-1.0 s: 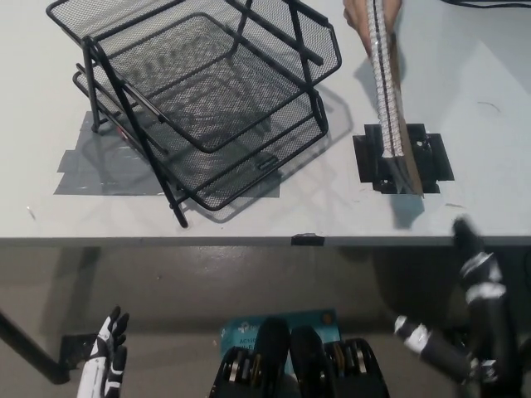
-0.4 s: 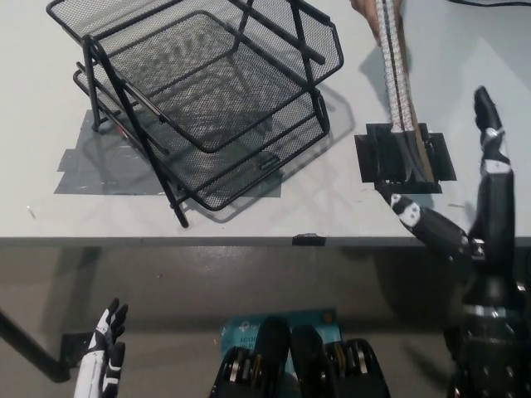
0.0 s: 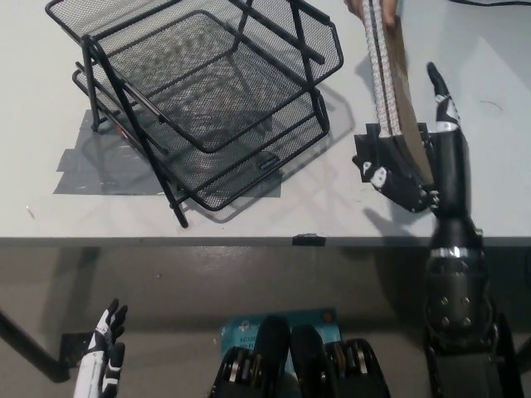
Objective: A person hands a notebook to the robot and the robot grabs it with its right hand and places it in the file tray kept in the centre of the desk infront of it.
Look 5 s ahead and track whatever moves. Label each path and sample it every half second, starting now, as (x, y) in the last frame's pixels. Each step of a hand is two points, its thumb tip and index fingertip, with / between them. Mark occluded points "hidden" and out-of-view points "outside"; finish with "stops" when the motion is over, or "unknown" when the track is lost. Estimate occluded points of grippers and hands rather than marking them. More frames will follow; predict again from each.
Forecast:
brown spiral notebook: (397, 73) (378, 70) (392, 66) (442, 34) (499, 11) (442, 22) (278, 56) (261, 66) (247, 49) (228, 21) (231, 29)
left robot hand: (119, 344)/(115, 300) (117, 345)/(114, 300) (116, 345)/(112, 301) (115, 347)/(111, 303) (113, 351)/(110, 307) (114, 356)/(110, 313) (114, 365)/(110, 323) (111, 363)/(109, 322) (112, 364)/(109, 321) (113, 362)/(110, 320) (114, 357)/(112, 313)
right robot hand: (354, 158)/(431, 64) (340, 133)/(407, 42) (392, 138)/(411, 96) (437, 69)/(472, 63) (483, 36)/(526, 30) (439, 56)/(470, 32) (319, 98)/(321, 72) (297, 104)/(289, 87) (280, 83)/(255, 45) (261, 51)/(250, 32) (259, 65)/(251, 48)
human hand: (390, 26)/(370, 27) (373, 29)/(355, 36) (387, 27)/(355, 23) (413, 10)/(402, 37) outside outside outside outside outside outside outside

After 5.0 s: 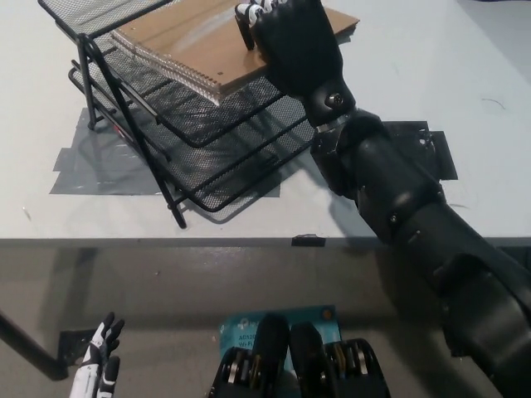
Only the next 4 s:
brown spiral notebook: (231, 29) (208, 17) (190, 16) (204, 33) (226, 42) (236, 56) (233, 66) stops
left robot hand: (114, 357)/(112, 313) (117, 357)/(114, 311) (119, 358)/(116, 311) (121, 355)/(118, 311) (122, 354)/(126, 313) (123, 346)/(133, 308) (124, 335)/(134, 298) (126, 326)/(127, 283) (131, 326)/(131, 280)
right robot hand: (259, 65)/(251, 48) (234, 48)/(225, 32) (218, 43)/(202, 18) (240, 69)/(209, 3) (279, 90)/(257, 0) (309, 77)/(305, 0) (367, 46)/(377, 0) (427, 120)/(423, 30) (400, 292)/(407, 183)

